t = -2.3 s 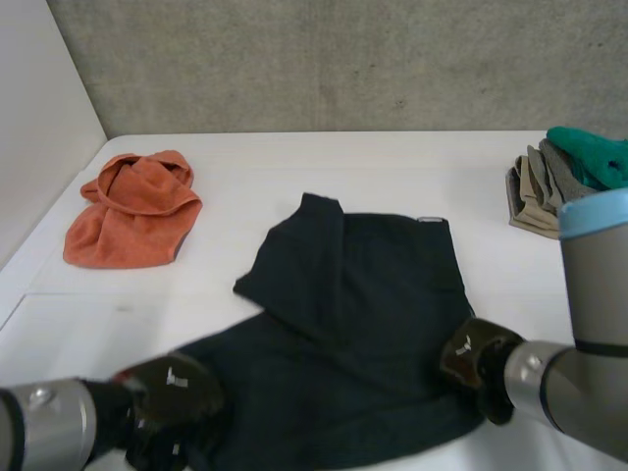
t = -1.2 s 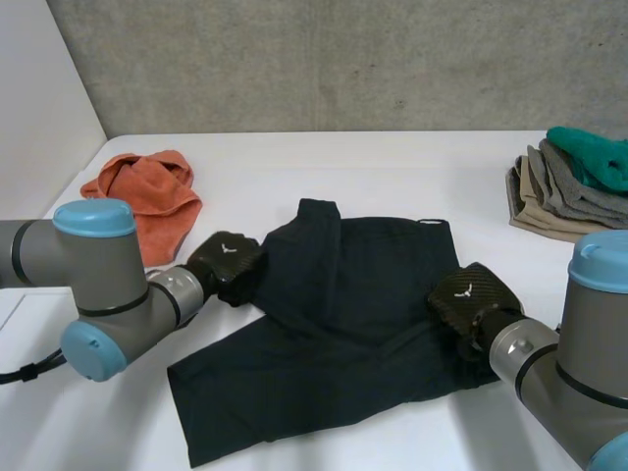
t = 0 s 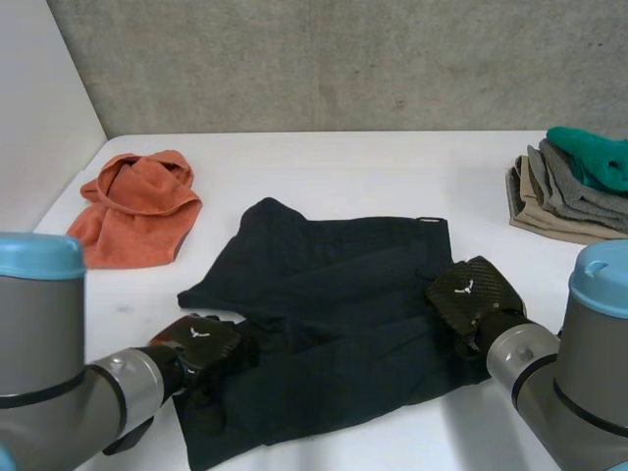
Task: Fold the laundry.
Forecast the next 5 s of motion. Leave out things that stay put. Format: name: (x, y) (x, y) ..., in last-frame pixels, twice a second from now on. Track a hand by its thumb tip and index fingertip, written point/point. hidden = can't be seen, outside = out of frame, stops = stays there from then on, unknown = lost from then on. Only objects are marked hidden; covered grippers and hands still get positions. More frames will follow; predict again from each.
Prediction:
black shorts: (332, 330) (338, 307) (343, 285) (349, 263) (348, 273) (348, 283) (351, 286) (343, 287) (340, 287) (349, 210) (543, 123)
left robot hand: (218, 426)/(253, 361) (230, 359)/(264, 286) (242, 292)/(275, 211) (254, 226)/(286, 136) (251, 237)/(279, 140) (248, 248)/(273, 144) (312, 293)/(337, 208) (299, 254)/(339, 157) (329, 293)/(412, 167) (328, 265)/(404, 120) (330, 242)/(401, 90)
right robot hand: (461, 353)/(429, 299) (460, 311)/(433, 245) (459, 270)/(437, 191) (457, 228)/(442, 136) (388, 250)/(363, 177) (318, 272)/(285, 218) (380, 288)/(361, 221) (409, 276)/(373, 189) (367, 314)/(335, 239) (363, 198)/(354, 149) (552, 135)/(535, 87)

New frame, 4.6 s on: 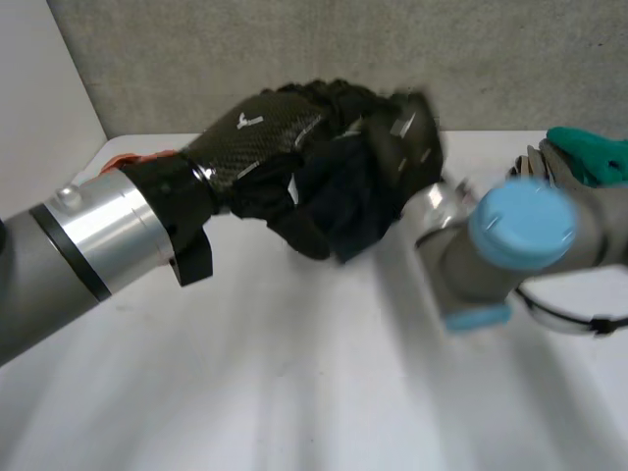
black shorts: (351, 191) (591, 106) (584, 137) (581, 149) stops
orange towel: (134, 212) (134, 212) (134, 212) (134, 212) (134, 212) (151, 207) (244, 187) (311, 280) (330, 347) (331, 346) (329, 110)
left robot hand: (325, 255)/(397, 106) (332, 238)/(401, 86) (344, 253)/(417, 99) (263, 236)/(316, 111) (120, 198)/(135, 122) (142, 184)/(146, 154) (196, 72)/(206, 51) (227, 199)/(254, 138) (251, 302)/(291, 226) (307, 288)/(316, 276) (135, 0)/(142, 0)
right robot hand: (365, 167)/(361, 123) (599, 128)/(579, 79) outside outside (444, 255)/(406, 173) (464, 277)/(432, 195) (480, 260)/(459, 172) (478, 280)/(456, 192) (425, 372)/(398, 271) (402, 378)/(387, 339) (479, 20)/(473, 5)

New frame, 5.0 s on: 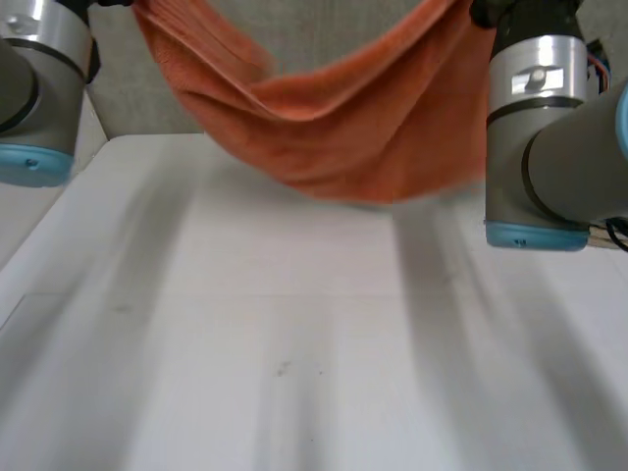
orange towel: (329, 110) (309, 224) (308, 225) (311, 225) (325, 229) (328, 215) (299, 46) (300, 151) (299, 212) (311, 245) (324, 310)
left robot hand: (135, 0)/(142, 0) (177, 280)/(182, 233) (159, 308)/(183, 257) (139, 281)/(155, 247) (99, 214)/(105, 194) (109, 211)/(121, 188) (53, 42)/(59, 25) (81, 151)/(83, 134) (95, 213)/(94, 197) (84, 268)/(88, 251) (85, 363)/(97, 346)
right robot hand: (479, 20)/(473, 5) (448, 269)/(431, 234) (456, 274)/(438, 237) (470, 261)/(451, 224) (513, 210)/(492, 175) (503, 196)/(490, 174) (499, 64)/(497, 33) (483, 195)/(481, 160) (471, 269)/(468, 233) (504, 298)/(489, 269) (538, 326)/(510, 301)

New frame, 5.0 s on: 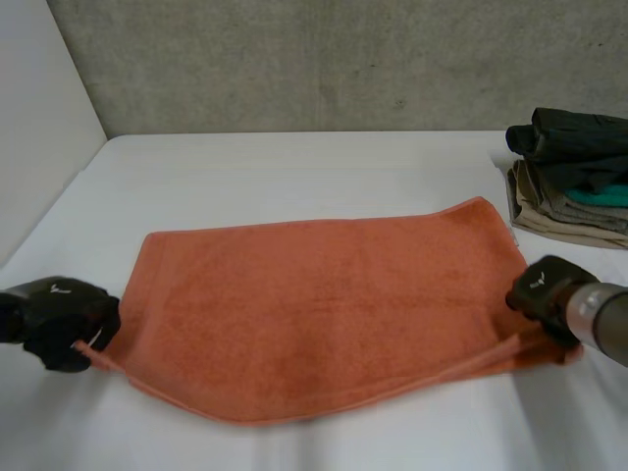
orange towel: (324, 310) (285, 44) (294, 179) (314, 286) (318, 258) (346, 253) (381, 262) (383, 264) (346, 264) (327, 278) (298, 285)
left robot hand: (85, 363)/(97, 346) outside (110, 236)/(109, 222) (86, 334)/(94, 317) (115, 260)/(120, 235) (131, 243)/(138, 196) (139, 253)/(150, 180) (143, 258)/(156, 167) (148, 259)/(161, 165) (161, 262)/(177, 166) (197, 246)/(214, 147)
right robot hand: (538, 326)/(510, 301) outside (477, 214)/(458, 180) (515, 282)/(486, 255) (489, 217)/(474, 185) (526, 217)/(517, 187) (584, 242)/(578, 217) (498, 246)/(488, 225) (346, 235)/(326, 208) (415, 248)/(394, 207) (329, 280)/(301, 201)

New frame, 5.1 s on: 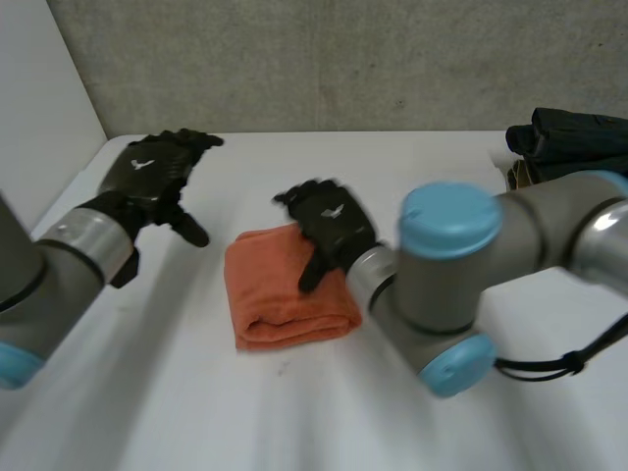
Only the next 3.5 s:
black shorts: (581, 149) (581, 149) (581, 149) (581, 149) (581, 149) (581, 152) (581, 160) (581, 168)
orange towel: (291, 287) (293, 288) (291, 287) (287, 280) (300, 233) (367, 169) (480, 150) (593, 132)
left robot hand: (205, 242)/(222, 142) (256, 321)/(257, 249) (271, 284)/(333, 178) (286, 294)/(361, 181) (281, 261)/(347, 141) (276, 225)/(338, 91) (292, 234)/(357, 94) (309, 243)/(377, 97)
right robot hand: (304, 287)/(275, 199) (335, 312)/(321, 245) (311, 338)/(280, 278) (301, 320)/(279, 263) (314, 244)/(299, 195) (341, 162)/(325, 103) outside outside

